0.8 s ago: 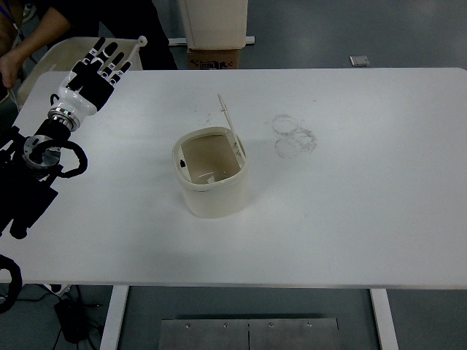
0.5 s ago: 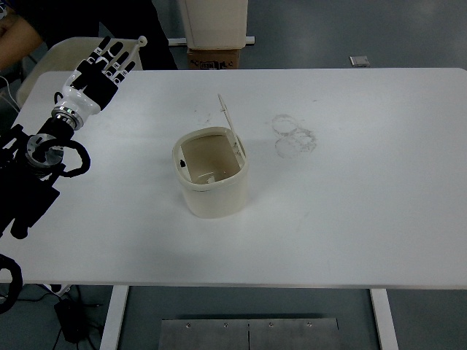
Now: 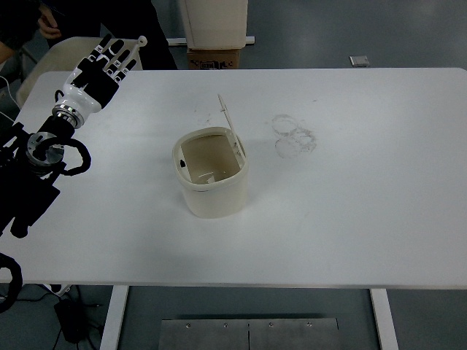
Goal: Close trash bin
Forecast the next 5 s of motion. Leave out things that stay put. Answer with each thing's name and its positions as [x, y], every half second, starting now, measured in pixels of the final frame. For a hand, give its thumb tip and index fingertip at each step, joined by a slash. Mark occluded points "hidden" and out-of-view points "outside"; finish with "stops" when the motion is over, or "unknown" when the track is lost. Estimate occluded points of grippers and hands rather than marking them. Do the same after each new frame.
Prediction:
cream trash bin lid: [231, 129] [231, 129] [231, 129] [231, 129] [231, 129] [231, 129] [230, 130] [230, 130] [227, 133] [217, 142] [213, 149]
black and white robot hand: [116, 82]/[135, 61] [112, 68]/[131, 46] [140, 43]/[154, 21] [174, 25]/[184, 2] [225, 61]/[238, 21] [217, 125]/[260, 68] [199, 147]/[248, 87] [191, 145]/[242, 84] [183, 150]/[231, 91] [163, 173]/[214, 116] [153, 194]/[204, 137]
human hand: [56, 26]/[61, 35] [57, 20]/[63, 25] [78, 32]/[79, 38] [96, 41]/[93, 50] [92, 39]/[91, 51] outside outside outside outside outside outside

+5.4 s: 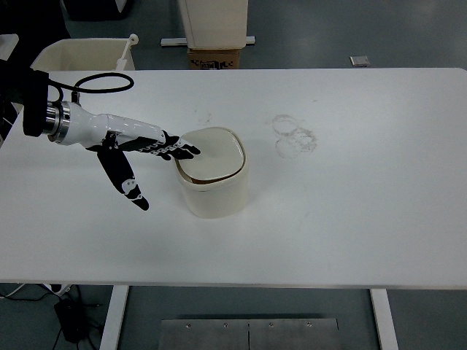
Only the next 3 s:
black and white robot hand: [147, 209]/[198, 154] [143, 214]/[194, 159] [141, 217]/[191, 162] [140, 204]/[191, 149] [145, 159]/[188, 107] [159, 52]/[173, 11] outside

